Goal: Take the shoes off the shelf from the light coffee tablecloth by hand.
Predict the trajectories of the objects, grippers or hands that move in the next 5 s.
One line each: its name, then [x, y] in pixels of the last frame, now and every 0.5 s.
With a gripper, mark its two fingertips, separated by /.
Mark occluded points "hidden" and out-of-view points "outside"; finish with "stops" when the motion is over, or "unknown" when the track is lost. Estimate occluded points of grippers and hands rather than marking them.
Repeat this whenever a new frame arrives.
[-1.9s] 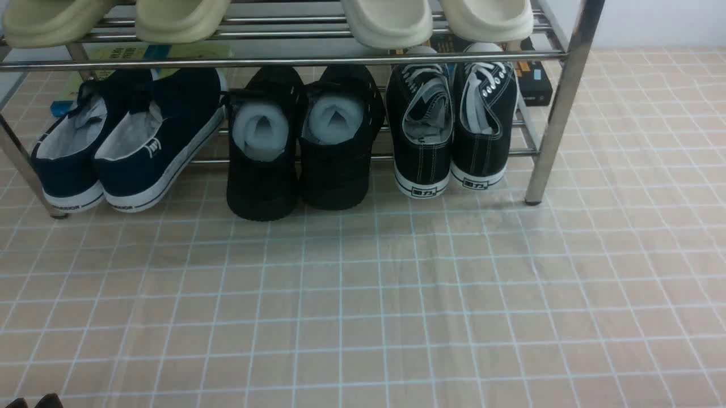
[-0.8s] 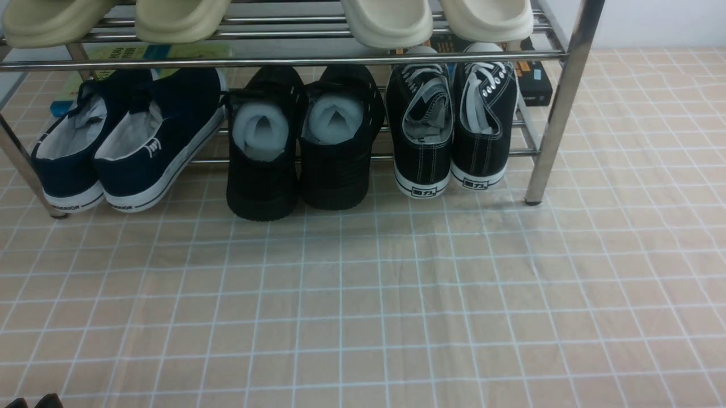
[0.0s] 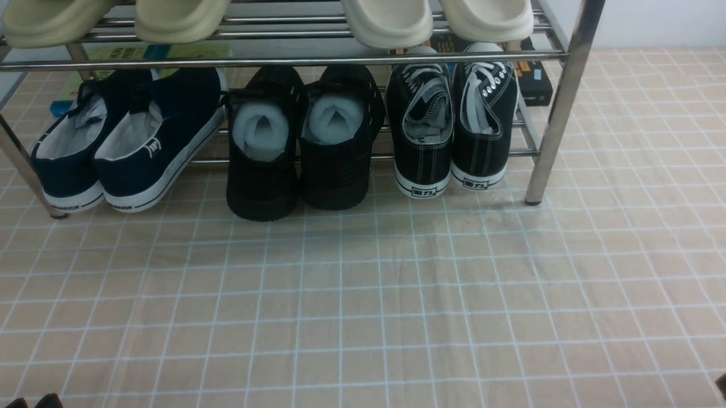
black canvas sneaker with white sole: [421, 122] [421, 122] [421, 122] [421, 122] [421, 122] [426, 120] [434, 116] [443, 112] [476, 202] [472, 314] [435, 287]
robot's right gripper: [725, 388]/outside outside [600, 283]/[601, 283] [453, 164]/[454, 164] [400, 126]/[423, 119] [397, 145]/[413, 139] [419, 126]/[420, 125] [428, 100]/[430, 99] [468, 86]/[471, 85] [454, 298]/[456, 297] [414, 250]/[416, 249]

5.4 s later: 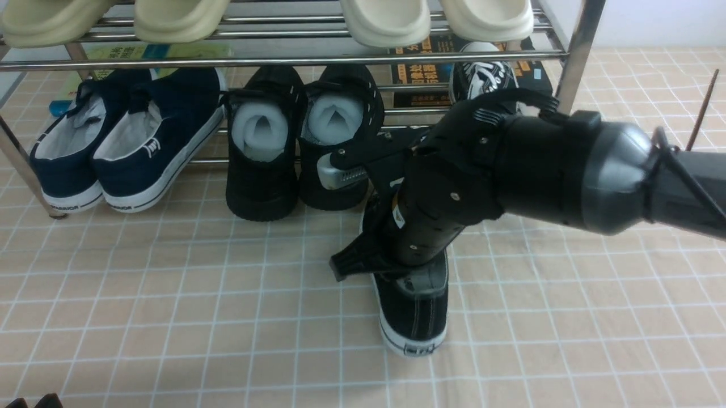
black canvas sneaker with white sole: [483, 117] [483, 117] [483, 117] [485, 119] [506, 155] [525, 249] [503, 246] [491, 240] [482, 247] [474, 253] [474, 253]
robot's right gripper: [381, 266]/[392, 261] [412, 225]/[420, 221] [451, 129]/[469, 126] [450, 148]/[483, 137] [490, 189]/[492, 189] [506, 277]/[508, 276] [484, 279]/[486, 278] [473, 276]/[475, 275] [466, 273]/[469, 272] [440, 284]/[462, 279] [477, 203]/[489, 198]

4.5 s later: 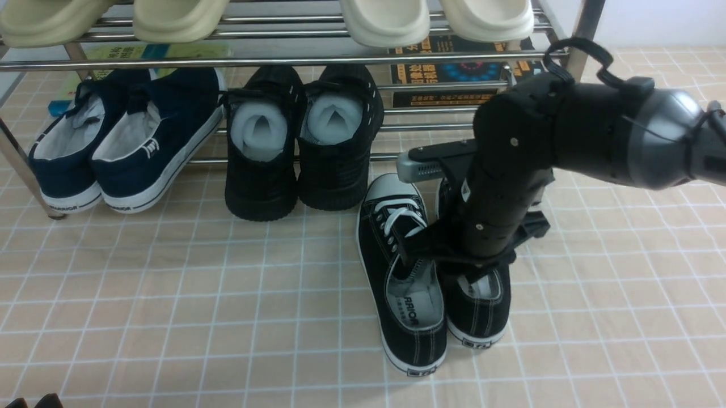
robot's right gripper: [440, 284]/[462, 279] [477, 203]/[489, 198] [674, 193]/[674, 193] [650, 270]/[650, 270] [637, 325]/[638, 324] [656, 338]/[658, 336] outside outside outside stops

